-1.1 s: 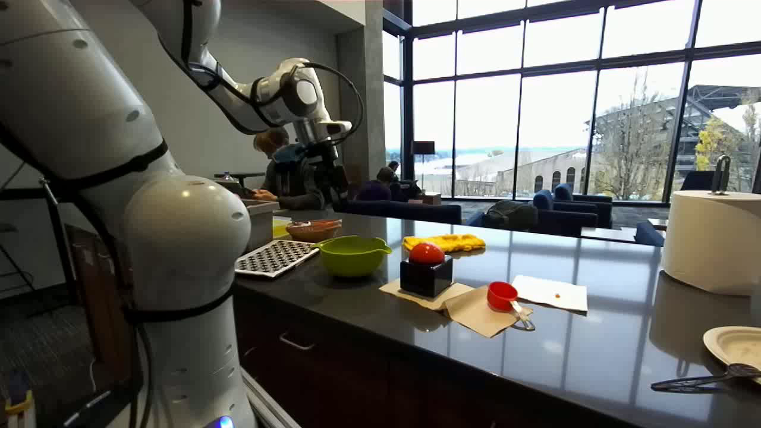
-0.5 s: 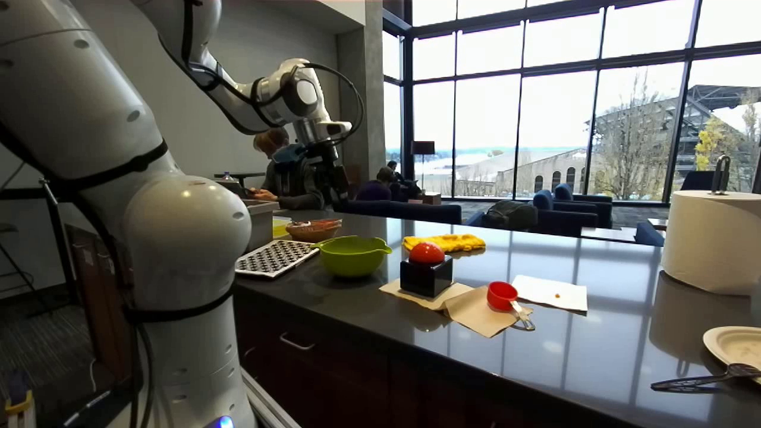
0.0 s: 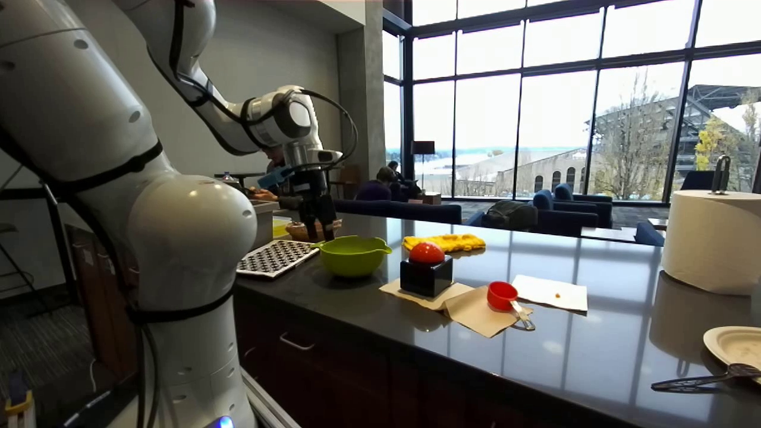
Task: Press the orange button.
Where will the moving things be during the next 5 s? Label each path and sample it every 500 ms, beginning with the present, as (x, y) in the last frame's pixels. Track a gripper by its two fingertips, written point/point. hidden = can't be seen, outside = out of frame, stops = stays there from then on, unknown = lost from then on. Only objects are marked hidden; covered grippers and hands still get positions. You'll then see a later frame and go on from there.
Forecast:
black robot gripper: (314, 241)/(331, 241) (353, 235)/(357, 233) (389, 233)/(392, 232) (403, 241)/(406, 240) (387, 246)/(391, 245) (394, 245)/(398, 243) (401, 243)/(405, 242) (412, 238)/(416, 237) (424, 228)/(428, 227) stops

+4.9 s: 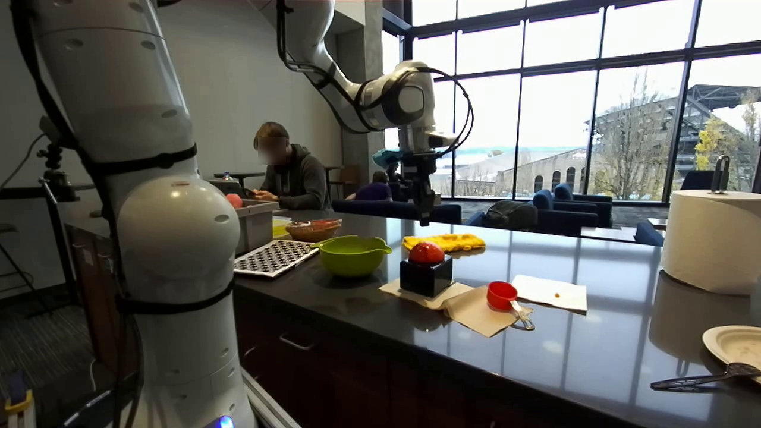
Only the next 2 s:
black robot gripper: (423, 226)/(427, 226) (422, 233)/(426, 233) (424, 238)/(428, 237) (424, 243)/(427, 242) (423, 245)/(427, 244)

